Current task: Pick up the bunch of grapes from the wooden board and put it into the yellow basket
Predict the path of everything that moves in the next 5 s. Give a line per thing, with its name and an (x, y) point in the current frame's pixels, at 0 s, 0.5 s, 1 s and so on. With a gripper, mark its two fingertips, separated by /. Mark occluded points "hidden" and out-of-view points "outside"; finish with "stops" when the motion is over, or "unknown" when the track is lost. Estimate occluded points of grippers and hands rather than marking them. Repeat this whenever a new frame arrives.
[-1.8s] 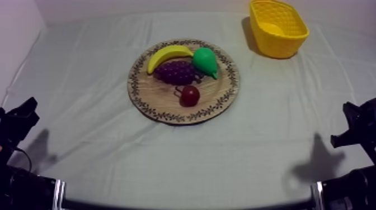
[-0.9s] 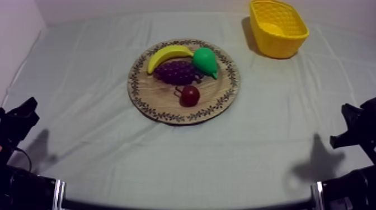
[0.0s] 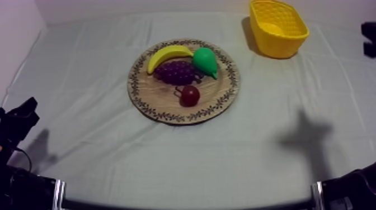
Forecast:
robot's right gripper: (365, 30)/(365, 30) outside outside outside outside outside outside (188, 8)/(189, 8) (181, 33)/(199, 4) (182, 51)/(201, 12) (176, 75)/(193, 38)

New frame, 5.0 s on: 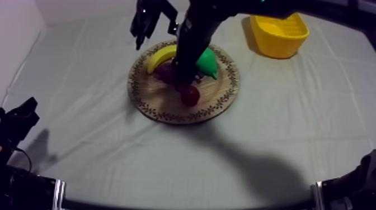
purple grape bunch: (177, 73) (177, 73) (177, 73) (178, 73) (179, 68) (182, 56) (213, 40) (264, 27) (308, 31) (309, 23) (301, 10)
robot's right gripper: (176, 75)/(193, 38) (171, 89)/(185, 57) (170, 90)/(184, 60) (171, 91)/(184, 62) (175, 89)/(184, 68) (174, 77)/(185, 56) (197, 53)/(212, 31) (258, 42)/(277, 23) (299, 51)/(321, 39) (295, 35)/(319, 27) (286, 9)/(309, 5)

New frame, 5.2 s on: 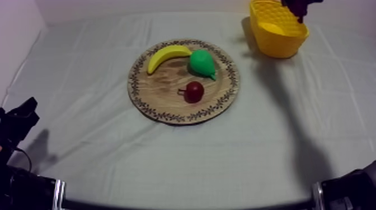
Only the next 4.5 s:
purple grape bunch: (295, 4) (288, 14) (282, 25) (276, 34) stops
robot's right gripper: (278, 3)/(301, 0) (262, 3)/(283, 1) (264, 22)/(284, 20) (262, 17)/(291, 15) (271, 17)/(298, 16) (305, 14)/(321, 14) (332, 38)/(335, 38) (350, 87)/(351, 87) (347, 109)/(348, 109) (346, 113)/(347, 113)

